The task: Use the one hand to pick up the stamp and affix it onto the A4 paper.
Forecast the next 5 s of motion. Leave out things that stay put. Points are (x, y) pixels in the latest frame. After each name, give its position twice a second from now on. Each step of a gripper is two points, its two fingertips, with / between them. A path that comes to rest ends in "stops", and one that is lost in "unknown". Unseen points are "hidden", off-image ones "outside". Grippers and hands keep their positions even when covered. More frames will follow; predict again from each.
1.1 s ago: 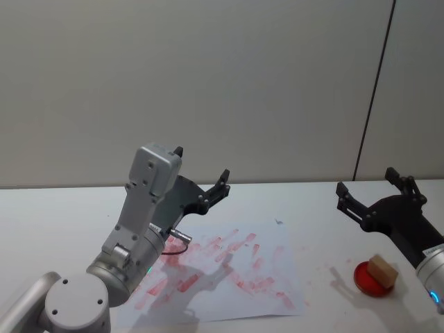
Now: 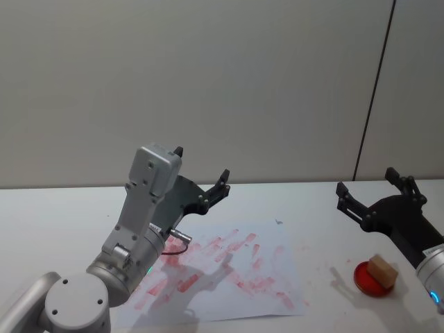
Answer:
wooden block stamp: (382, 271) (382, 271) (382, 271) (382, 271) (382, 271) (384, 270) (385, 269) (378, 258) (358, 235) (305, 232) (284, 261)
robot's right gripper: (342, 189)/(388, 175) (354, 200)/(399, 186) (382, 241)/(426, 226) (392, 266)/(434, 249) (381, 276)/(420, 258) (373, 279)/(409, 262) (379, 275)/(397, 267) (383, 273)/(391, 268) (357, 241)/(366, 237) (304, 239)/(312, 234) (280, 274)/(288, 270)

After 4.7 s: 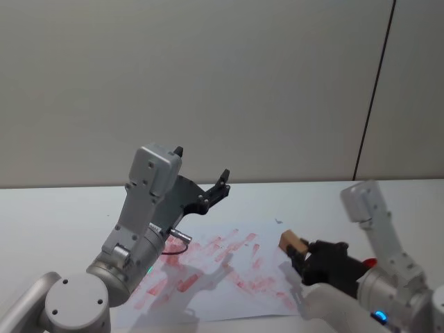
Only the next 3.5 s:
wooden block stamp: (293, 245) (277, 271) (271, 271) (304, 224) (358, 226) (389, 251) (391, 262) (389, 266)
white A4 paper with red marks: (210, 273) (207, 272) (201, 271) stops
robot's right gripper: (293, 250)/(301, 246) (276, 279)/(284, 274) (270, 278)/(278, 273) (293, 227)/(302, 223) (358, 229)/(367, 226) (390, 258)/(399, 255) (389, 269)/(398, 265) (382, 270)/(396, 264)

